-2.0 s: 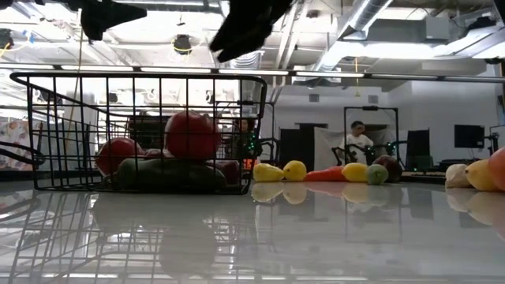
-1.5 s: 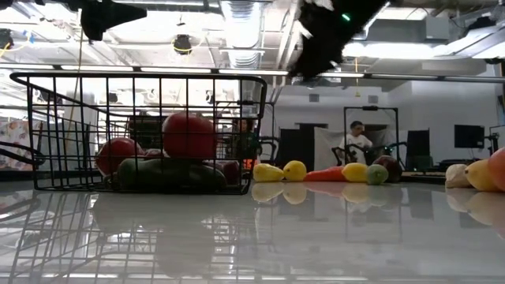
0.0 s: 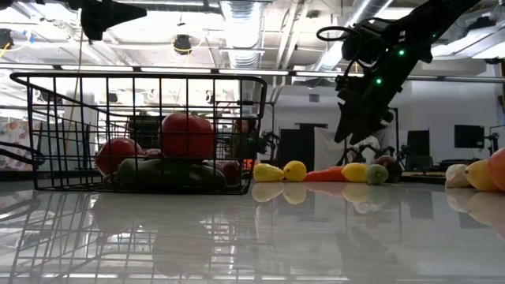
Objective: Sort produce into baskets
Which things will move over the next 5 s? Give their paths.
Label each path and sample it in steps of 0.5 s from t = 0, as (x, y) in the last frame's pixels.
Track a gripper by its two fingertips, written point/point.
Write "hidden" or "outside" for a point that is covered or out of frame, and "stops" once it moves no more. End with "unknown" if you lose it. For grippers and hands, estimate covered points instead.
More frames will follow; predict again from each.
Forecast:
yellow corn cob: (268, 173) (268, 173) (268, 173) (268, 173) (268, 173) (268, 173) (268, 173) (272, 173) (280, 171) (271, 147) (240, 96)
yellow lemon: (294, 171) (294, 171) (294, 171) (294, 171) (294, 171) (294, 171) (294, 171) (303, 171) (318, 171) stops
robot's left gripper: (147, 11)/outside (147, 11)/outside (147, 11)/outside (147, 11)/outside (146, 12)/outside (142, 16)/outside (143, 14)/outside (143, 18)/outside (143, 21)/(148, 0) (146, 14)/outside (146, 13)/outside
robot's right gripper: (334, 142)/(351, 146) (332, 142)/(348, 145) (330, 141)/(345, 144) (330, 140)/(345, 143) (308, 120)/(320, 128) (289, 142)/(302, 143) (270, 153)/(268, 152) (273, 180)/(267, 176) (273, 180)/(270, 177) (281, 154)/(279, 152) (269, 87)/(268, 88)

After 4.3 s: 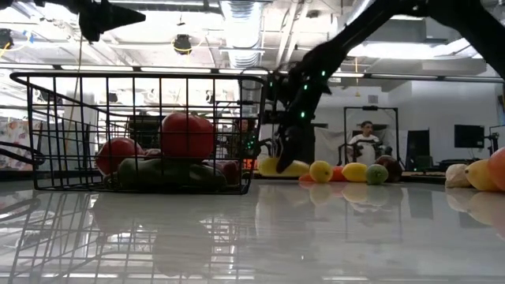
yellow corn cob: (283, 167) (252, 116) (221, 65) (214, 80) (223, 138) (229, 174) stops
yellow lemon: (320, 171) (320, 171) (319, 171) (319, 171) (319, 171) (319, 171) (319, 171) (321, 172) (315, 160) (296, 119) (277, 78)
robot's left gripper: (146, 16)/outside (146, 14)/outside (146, 13)/outside (146, 12)/outside (146, 10)/outside (144, 10)/outside (142, 3)/outside stops
robot's right gripper: (278, 173)/(274, 171) (278, 113)/(277, 112) (227, 50)/(227, 58) (206, 58)/(210, 72) (262, 70)/(268, 77) (328, 136)/(335, 133) (318, 163)/(323, 156) (318, 181)/(321, 175) (311, 168)/(313, 164) (276, 94)/(276, 98) (260, 60)/(260, 68)

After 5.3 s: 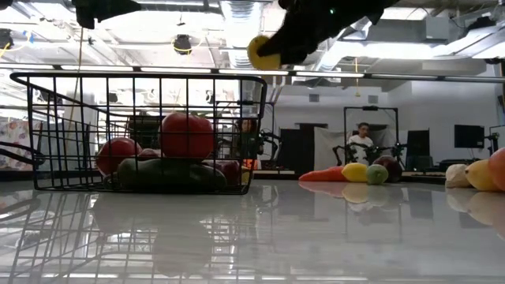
black wire basket: (145, 133) (145, 133) (145, 133) (145, 133) (145, 133) (145, 133) (145, 133) (145, 133) (146, 134) (183, 131) (188, 129)
large red tomato: (187, 137) (187, 137) (190, 137) (196, 137) (196, 137) (196, 137) (196, 137) (197, 138) (200, 139) (205, 138) (221, 141)
yellow corn cob: (229, 174) (229, 174) (229, 174) (229, 174) (229, 174) (229, 174) (229, 174) (229, 174) (230, 174) (258, 174) (264, 174)
yellow lemon: (265, 54) (208, 56) (132, 112) (76, 166) (76, 166) (76, 166) (76, 166) (77, 166) (78, 166) (115, 167) (118, 167)
reddish sweet potato: (159, 160) (159, 160) (159, 160) (159, 160) (159, 160) (159, 160) (159, 160) (159, 161) (159, 163) (182, 137) (193, 88)
dark purple sweet potato: (219, 172) (219, 172) (219, 172) (219, 172) (219, 172) (219, 172) (219, 172) (221, 172) (223, 172) (238, 174) (242, 174)
small round red fruit: (120, 158) (120, 158) (120, 158) (120, 158) (120, 158) (120, 158) (120, 158) (121, 158) (124, 159) (172, 159) (190, 159)
robot's left gripper: (141, 6)/outside (141, 5)/outside (145, 5)/outside outside (147, 22)/outside (182, 51)/(190, 32) (166, 119)/(187, 104) (148, 165)/(177, 161) (156, 172)/(171, 171) (187, 126)/(195, 122) (196, 87)/(202, 84)
robot's right gripper: (257, 52)/(257, 65) (197, 54)/(200, 72) (181, 34)/(182, 59) (213, 70)/(203, 83) (195, 87)/(183, 89) (254, 52)/(251, 55) (293, 39)/(293, 44) (288, 37)/(287, 38) (287, 28)/(285, 31) (289, 31)/(287, 35) (289, 32)/(287, 36)

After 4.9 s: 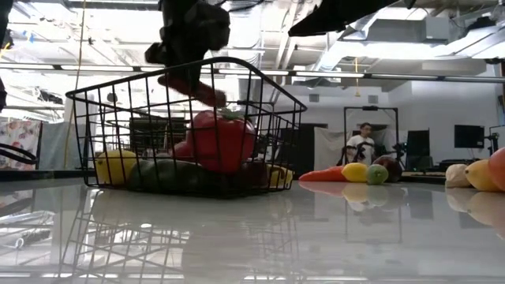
large red tomato: (221, 141) (221, 141) (221, 141) (221, 141) (221, 141) (221, 141) (221, 141) (221, 141) (224, 142) (229, 148) (228, 150)
yellow corn cob: (264, 174) (264, 174) (264, 174) (264, 174) (264, 174) (264, 174) (264, 174) (264, 174) (265, 173) (265, 173) (241, 128)
reddish sweet potato: (193, 89) (193, 85) (185, 104) hidden hidden hidden hidden hidden hidden hidden hidden
robot's left gripper: (189, 94)/(195, 90) (188, 89)/(192, 91) (177, 111)/(185, 114) (173, 114)/(184, 117) (193, 107)/(203, 103) (211, 90)/(212, 75) (240, 127)/(232, 120) (234, 147)/(225, 149) (231, 164)/(224, 171) (231, 169)/(229, 172) (216, 126)/(214, 127)
robot's right gripper: (289, 32)/(287, 36) (289, 33)/(287, 37) (291, 36)/(288, 40) (293, 39)/(290, 44) (299, 47)/(297, 51) (307, 36)/(307, 44) (309, 36)/(307, 46) (312, 42)/(309, 52) stops

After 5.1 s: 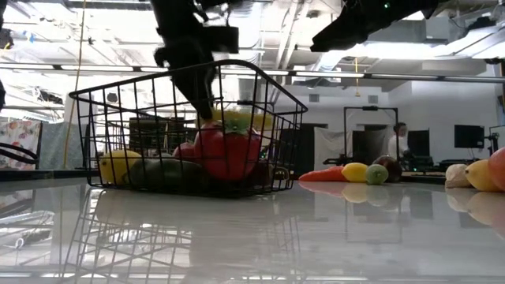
black wire basket: (190, 131) (190, 131) (190, 131) (190, 131) (190, 131) (190, 131) (190, 131) (189, 131) (189, 130) (183, 123) (166, 116)
large red tomato: (227, 151) (227, 151) (227, 151) (227, 151) (227, 151) (227, 151) (227, 151) (226, 151) (225, 156) (223, 149) (213, 135)
yellow corn cob: (238, 121) (211, 76) hidden hidden hidden hidden hidden hidden hidden hidden hidden
yellow lemon: (122, 167) (122, 167) (122, 167) (122, 167) (122, 167) (122, 167) (122, 167) (121, 167) (120, 167) (118, 166) (107, 165)
dark purple sweet potato: (245, 174) (245, 174) (245, 174) (245, 174) (245, 174) (245, 174) (245, 174) (244, 174) (242, 174) (236, 159) (216, 141)
dark green cucumber: (171, 175) (171, 175) (171, 175) (171, 175) (171, 175) (171, 175) (171, 175) (170, 175) (168, 175) (165, 168) (153, 161)
small round red fruit: (190, 159) (190, 159) (190, 159) (190, 159) (190, 159) (190, 159) (190, 159) (189, 160) (189, 160) (189, 153) (174, 146)
robot's left gripper: (212, 118)/(210, 118) (193, 70)/(195, 71) (161, 101)/(169, 106) (191, 87)/(194, 70) (182, 135)/(174, 111) (188, 143)/(176, 121) (236, 138)/(225, 129) (231, 161)/(217, 156) (221, 173)/(210, 173) (216, 154)/(213, 153) (192, 136)/(188, 135)

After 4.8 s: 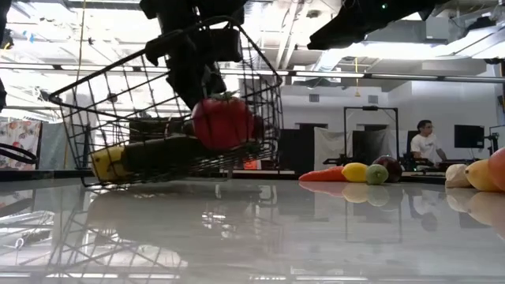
black wire basket: (171, 109) (155, 131) stops
large red tomato: (223, 122) (195, 162) stops
yellow lemon: (114, 164) (92, 167) (92, 167) (92, 167) (92, 167) (92, 167) (92, 167) (92, 167) (92, 167) (92, 167) (87, 167)
dark purple sweet potato: (227, 129) (193, 166) (194, 117) (195, 77) hidden hidden hidden hidden hidden hidden hidden
dark green cucumber: (164, 155) (132, 173) stops
small round red fruit: (188, 140) (148, 159) (152, 159) (157, 159) stops
robot's left gripper: (211, 125)/(208, 124) (171, 152)/(166, 153) (178, 98)/(174, 97) (180, 86)/(181, 87) (169, 102)/(175, 102) (194, 112)/(184, 101) (213, 88)/(207, 82) (183, 111)/(176, 96) (151, 138)/(146, 120) (172, 131)/(146, 128) (180, 146)/(151, 152)
robot's right gripper: (308, 39)/(306, 49) (308, 37)/(305, 47) (308, 38)/(305, 48) (308, 37)/(305, 47) (308, 37)/(305, 47) (308, 37)/(305, 47) (295, 54)/(288, 63) (285, 45)/(278, 54) (282, 48)/(279, 57) (282, 47)/(279, 56) (286, 55)/(282, 64)

